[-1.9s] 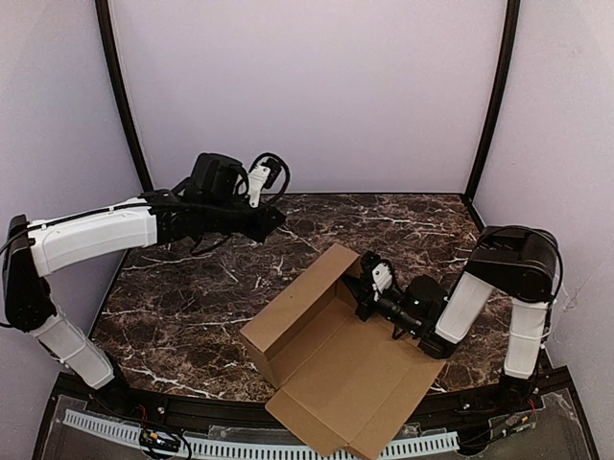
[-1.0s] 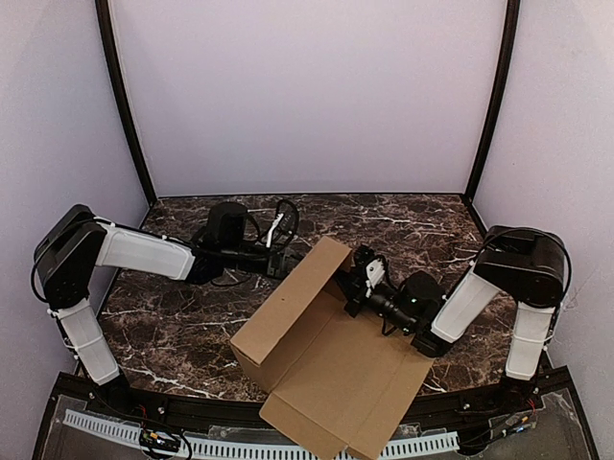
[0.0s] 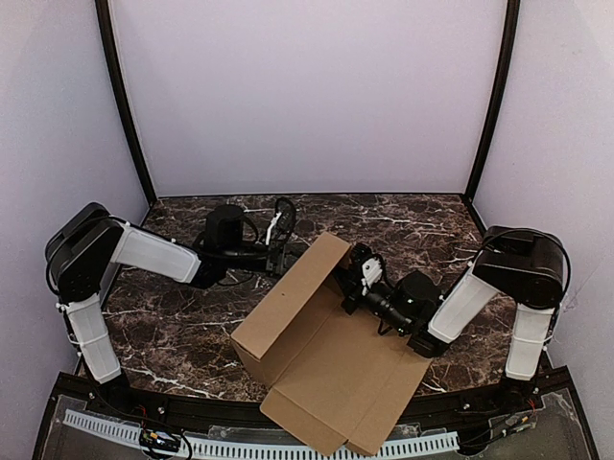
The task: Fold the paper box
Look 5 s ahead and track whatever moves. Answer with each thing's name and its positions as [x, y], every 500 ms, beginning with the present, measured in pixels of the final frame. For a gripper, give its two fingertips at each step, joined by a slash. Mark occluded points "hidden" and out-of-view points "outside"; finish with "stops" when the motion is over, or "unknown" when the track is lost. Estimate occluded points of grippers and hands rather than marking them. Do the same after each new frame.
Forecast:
brown cardboard box: [328, 344] [326, 346] [324, 349] [321, 353] [323, 353] [323, 353] [323, 353] [323, 353] [323, 353] [320, 352] [311, 352]
robot's left gripper: [317, 266]/[317, 266] [319, 267]/[319, 267] [304, 269]/[304, 269] [279, 262]/[280, 262] [267, 263]/[268, 263] [254, 221]/[257, 222] [262, 216]/[266, 216] [262, 223]/[265, 223] [262, 233]/[265, 232] stops
robot's right gripper: [327, 265]/[327, 264] [328, 266]/[329, 265] [326, 271]/[326, 270] [319, 272]/[323, 268] [314, 278]/[326, 266] [345, 282]/[363, 261] [402, 288]/[424, 278] [418, 359]/[445, 359] [411, 372]/[435, 378] [403, 370]/[419, 378] [405, 351]/[406, 351]

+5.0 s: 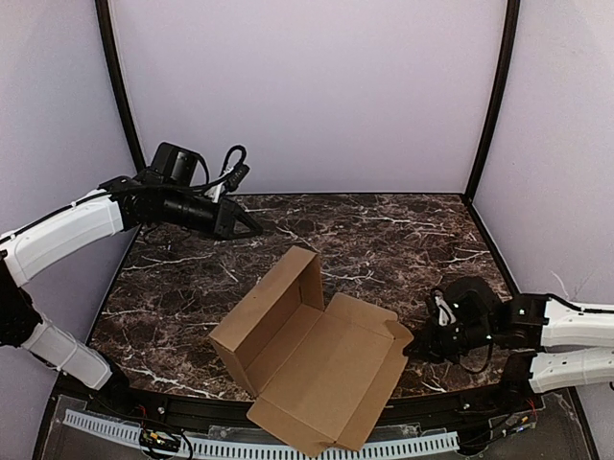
brown cardboard box: [311, 352] [310, 318] [315, 271] [323, 270] [328, 228] [328, 215] [340, 204] [341, 234] [343, 270] [344, 279] [345, 280]
robot's left gripper: [258, 232]/[261, 231] [243, 224]/[246, 225] [222, 215]/[226, 216] [203, 222]/[207, 223] [198, 231]/[202, 232] [197, 232]/[200, 233] [194, 230]/[197, 231] [197, 227]/[199, 227] [201, 241]/[203, 241] [218, 256]/[220, 256] [241, 260]/[242, 260]
robot's right gripper: [405, 351]/[406, 351] [392, 276]/[392, 276] [374, 201]/[375, 201] [351, 178]/[351, 177] [315, 174]/[315, 174] [311, 200]/[311, 200] [315, 153]/[315, 153] [314, 161]/[314, 160] [309, 224]/[307, 216] [320, 235]/[317, 198] [374, 182]/[399, 140]

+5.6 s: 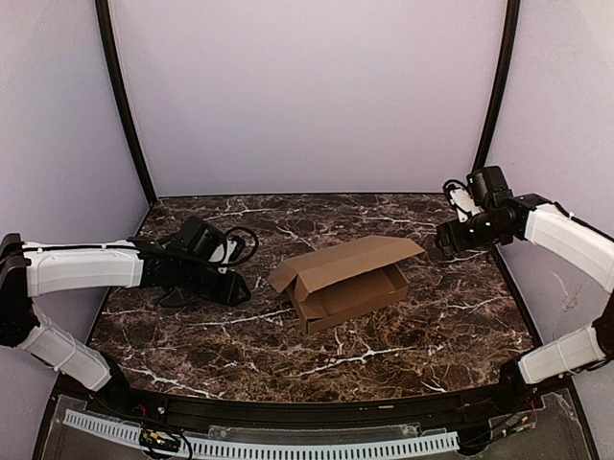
brown cardboard box: [345, 282] [345, 282] [346, 282] [347, 281] [352, 283] [355, 285] [357, 282] [358, 280] [357, 280] [354, 277] [349, 271]
robot's left gripper: [239, 295]/[250, 297] [248, 303]/[261, 312] [266, 279]/[283, 295] [275, 280]/[286, 290] [281, 268]/[281, 269] [280, 260]/[280, 260] [282, 256]/[282, 256] [283, 257]/[283, 257] [279, 255]/[279, 255] [282, 251]/[282, 251] [286, 247]/[286, 247]
robot's right gripper: [437, 243]/[466, 234] [431, 248]/[457, 246] [429, 248]/[455, 247] [431, 242]/[457, 242] [433, 239]/[457, 237] [435, 240]/[455, 235] [426, 253]/[444, 237] [425, 238]/[442, 216] [424, 239]/[431, 230] [421, 239]/[423, 237] [416, 234]/[416, 234]

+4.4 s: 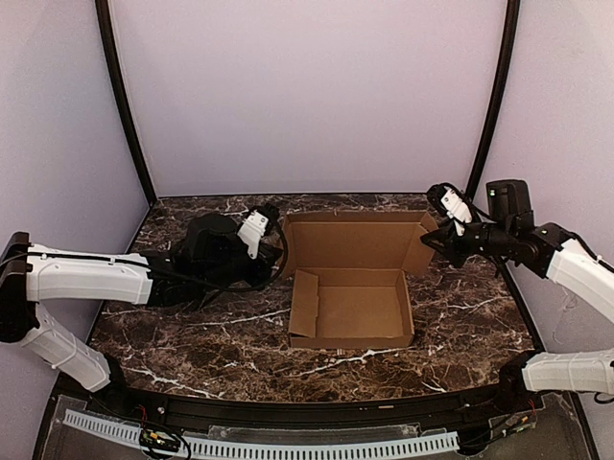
brown cardboard box: [355, 278] [350, 272] [346, 270] [349, 278] [351, 279] [354, 276] [352, 276] [350, 292] [347, 299] stops
robot's left gripper: [281, 252]/[281, 252] [285, 247]/[285, 247] [287, 245]/[287, 245] [288, 248]/[288, 248] [288, 252]/[288, 252] [301, 249]/[301, 249] [298, 268]/[298, 268] [292, 298]/[292, 298] [282, 321]/[282, 321] [275, 322]/[275, 322] [260, 267]/[260, 267]
robot's right gripper: [422, 239]/[425, 235] [417, 236]/[417, 236] [409, 233]/[409, 233] [397, 257]/[411, 251] [411, 255]/[412, 255] [411, 256]/[411, 256] [407, 270]/[408, 270] [404, 282]/[406, 282] [404, 306]/[419, 300] [422, 294]/[435, 288] [385, 228]/[385, 228]

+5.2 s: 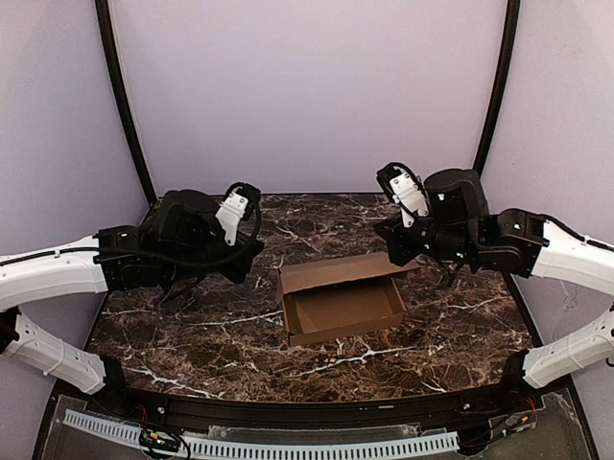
robot's left gripper: [262, 246]/[262, 246] [308, 264]/[308, 264] [298, 299]/[298, 299] [298, 304]/[298, 304] [299, 304]/[299, 304] [283, 267]/[292, 273] [265, 288]/[279, 298] [275, 297]/[291, 306] [274, 299]/[290, 308] [262, 289]/[278, 296] [256, 288]/[271, 292]
robot's right gripper: [376, 227]/[376, 227] [368, 262]/[368, 262] [370, 302]/[370, 302] [367, 304]/[367, 304] [376, 300]/[384, 295] [375, 300]/[386, 279] [361, 354]/[359, 317] [356, 357]/[354, 319] [347, 352]/[347, 320] [342, 328]/[342, 321] [343, 320]/[343, 320]

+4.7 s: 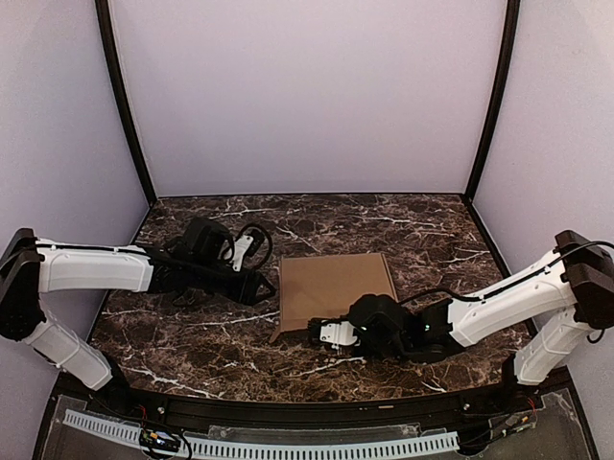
brown cardboard box: [339, 296] [347, 301] [353, 304] [357, 308] [356, 307] [356, 306] [356, 306] [356, 308] [357, 309] [355, 308] [342, 286]
robot's left gripper: [259, 286]/[275, 292] [261, 287]/[276, 290] [275, 294]/[289, 292] [283, 295]/[295, 289] [284, 292]/[295, 281] [288, 291]/[297, 275] [293, 291]/[302, 274] [299, 292]/[307, 274] [301, 291]/[307, 278] [301, 290]/[305, 276] [279, 265]/[280, 249]
robot's right gripper: [342, 322]/[342, 320] [350, 323]/[350, 323] [363, 332]/[363, 332] [366, 334]/[366, 334] [370, 329]/[370, 329] [369, 331]/[369, 331] [369, 332]/[369, 332] [369, 334]/[369, 334] [370, 337]/[370, 336] [365, 358]/[376, 311] [370, 329]/[386, 271]

